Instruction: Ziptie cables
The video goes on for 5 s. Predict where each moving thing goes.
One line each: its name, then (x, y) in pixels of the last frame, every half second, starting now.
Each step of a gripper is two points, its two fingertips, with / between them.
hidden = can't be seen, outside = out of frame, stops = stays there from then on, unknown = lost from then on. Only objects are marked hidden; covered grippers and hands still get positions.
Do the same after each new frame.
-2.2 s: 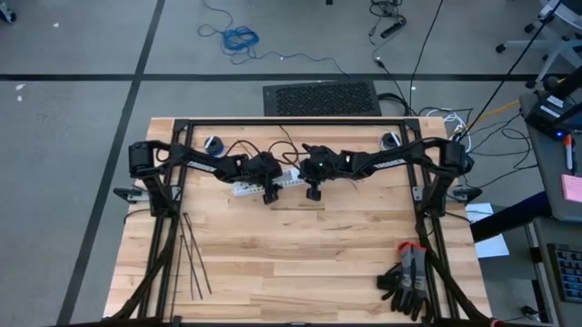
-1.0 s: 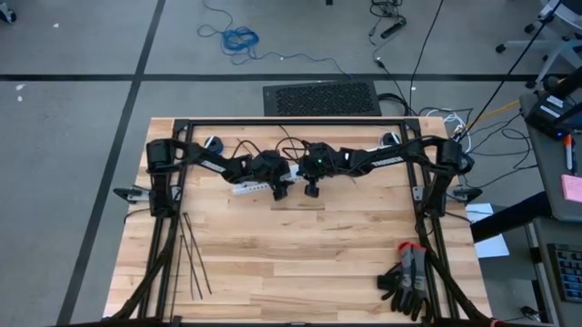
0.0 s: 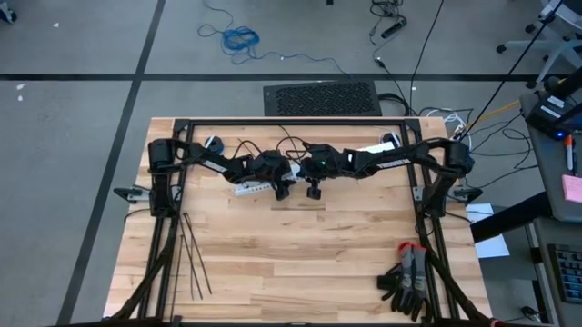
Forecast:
robot's left gripper: (290, 174)/(293, 185) (290, 174)/(293, 185) (290, 175)/(294, 186) (284, 172)/(286, 187) (281, 175)/(285, 189) (283, 171)/(287, 185) (283, 173)/(285, 183) (282, 173)/(285, 183) (283, 173)/(285, 184) (276, 173)/(280, 190) (276, 174)/(278, 186)
robot's right gripper: (296, 175)/(296, 175) (304, 170)/(304, 170) (295, 175)/(295, 175) (296, 177)/(296, 177) (296, 176)/(296, 176) (295, 178)/(295, 178) (293, 178)/(293, 178) (284, 178)/(284, 178) (292, 177)/(292, 177) stops

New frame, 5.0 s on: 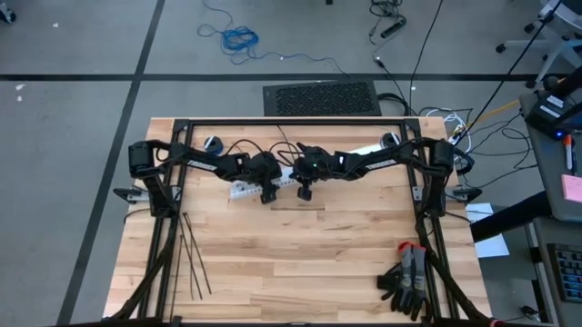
white slotted cable duct: (306, 171) (306, 171) (306, 171) (307, 171) (308, 177) (309, 189) (310, 193) (309, 191) stops
bundle of thin wires: (297, 172) (297, 172) (297, 171) (298, 171) (298, 177) (299, 187) stops
black zip tie: (290, 149) (290, 149) (291, 149) (292, 148) (294, 151) (297, 157) stops
robot's left gripper: (276, 174)/(278, 186) (277, 173)/(279, 184) (277, 172)/(279, 184) (277, 172)/(279, 184) (278, 175)/(279, 188) (281, 186)/(280, 198) (282, 188)/(281, 201) (281, 187)/(281, 200) (278, 183)/(278, 196) (282, 186)/(282, 198) (284, 185)/(284, 197)
robot's right gripper: (291, 178)/(291, 178) (290, 179)/(290, 179) (276, 180)/(276, 180) (283, 177)/(283, 177) (296, 172)/(296, 172) (294, 178)/(294, 178) (292, 188)/(292, 188) (292, 192)/(292, 192) (291, 192)/(291, 192) (285, 195)/(285, 195) (281, 186)/(281, 186)

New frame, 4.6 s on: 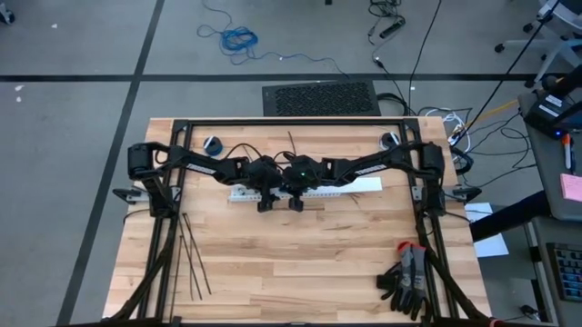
robot's left gripper: (282, 186)/(282, 198) (284, 185)/(284, 197) (284, 185)/(284, 197) (282, 185)/(282, 197) (286, 178)/(286, 196) (268, 177)/(269, 196) (268, 176)/(269, 194) (268, 175)/(270, 194) (271, 179)/(272, 191) stops
robot's right gripper: (284, 194)/(284, 194) (280, 182)/(280, 182) (287, 182)/(287, 182) (288, 187)/(288, 187) (289, 187)/(289, 187) (288, 187)/(288, 187) (290, 187)/(290, 187) (290, 185)/(290, 185) (291, 185)/(291, 185) (279, 185)/(279, 185) (280, 178)/(280, 178)

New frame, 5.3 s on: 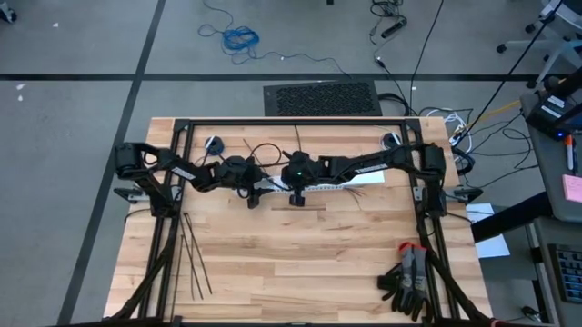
robot's right gripper: (283, 182)/(283, 182) (273, 182)/(273, 182) (273, 183)/(273, 183) (273, 182)/(273, 182) (276, 182)/(276, 182) (273, 180)/(273, 180) (266, 180)/(266, 180) (289, 175)/(289, 175) (287, 181)/(287, 181) (281, 180)/(281, 180) (287, 180)/(287, 180)

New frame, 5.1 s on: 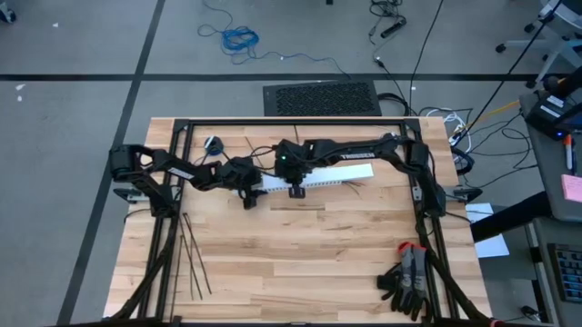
robot's right gripper: (285, 181)/(285, 181) (273, 179)/(273, 179) (301, 170)/(301, 170) (333, 165)/(333, 165) (301, 175)/(301, 175) (276, 176)/(276, 176) (279, 177)/(279, 177) (281, 178)/(281, 178) (280, 179)/(280, 179) (271, 182)/(271, 182) (276, 182)/(276, 182)

